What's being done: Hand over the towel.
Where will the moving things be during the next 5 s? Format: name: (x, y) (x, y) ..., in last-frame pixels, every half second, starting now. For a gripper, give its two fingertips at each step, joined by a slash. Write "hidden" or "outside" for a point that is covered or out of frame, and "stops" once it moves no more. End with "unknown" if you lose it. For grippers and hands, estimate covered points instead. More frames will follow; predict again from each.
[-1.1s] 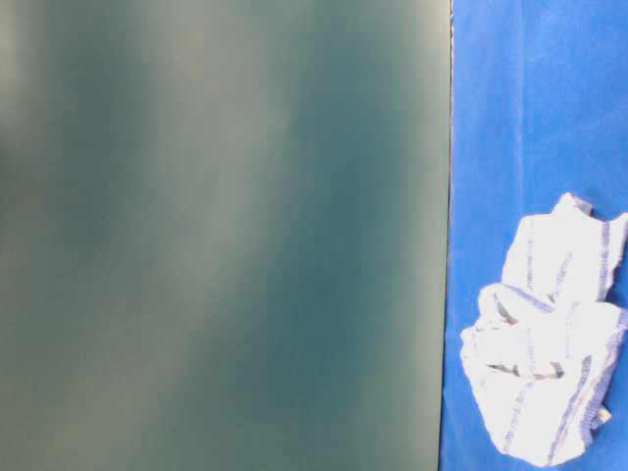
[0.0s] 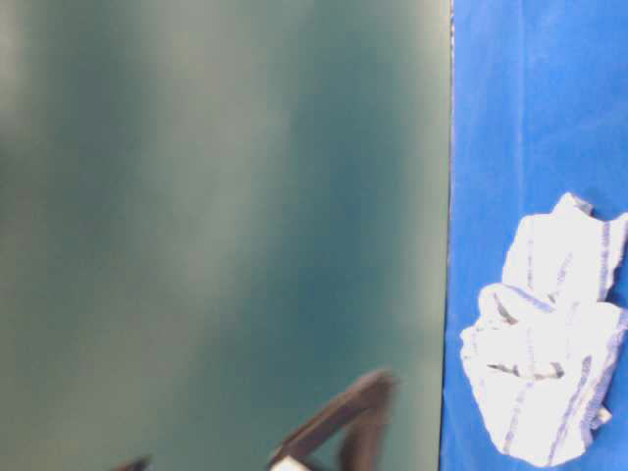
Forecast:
white towel with blue stripes: (548, 334) (557, 332) (559, 334) (415, 342) (286, 357) (275, 359) (275, 359) (265, 381) (254, 412) (258, 413) (263, 412)
left gripper: (392, 378)/(383, 373) (543, 349)/(521, 336) (567, 347)/(557, 341) (347, 339)/(340, 334) (145, 356)/(139, 350) (137, 357)/(132, 351) (138, 358)/(132, 352) (138, 359)/(132, 354) (139, 361)/(133, 355) (124, 381)/(124, 370) (97, 416)/(106, 397)
right gripper: outside outside outside outside outside outside (152, 157)/(172, 160) (188, 369)/(205, 333) (219, 426)/(224, 389) (227, 423)/(227, 396) (233, 422)/(231, 395)

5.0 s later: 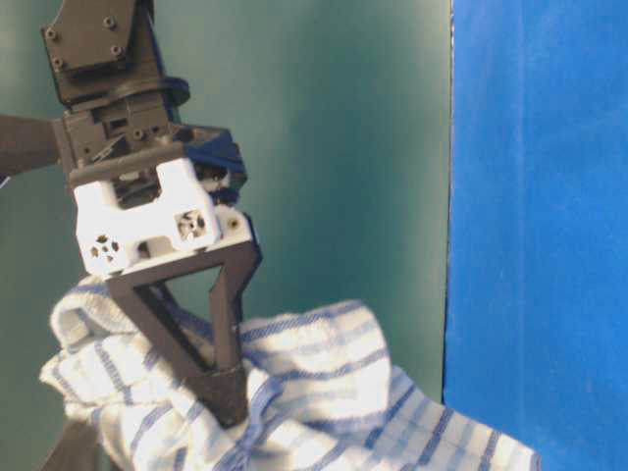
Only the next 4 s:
white towel with blue stripes: (263, 412) (270, 348) (328, 319) (520, 295) (572, 294) (575, 296) stops
right gripper: (234, 422)/(232, 394) (212, 329)/(216, 309) (286, 295)/(280, 281) (567, 265)/(563, 258) (626, 262)/(626, 256) (482, 250)/(490, 241) (247, 208)/(266, 206) (97, 118)/(124, 135) (59, 37)/(90, 64)

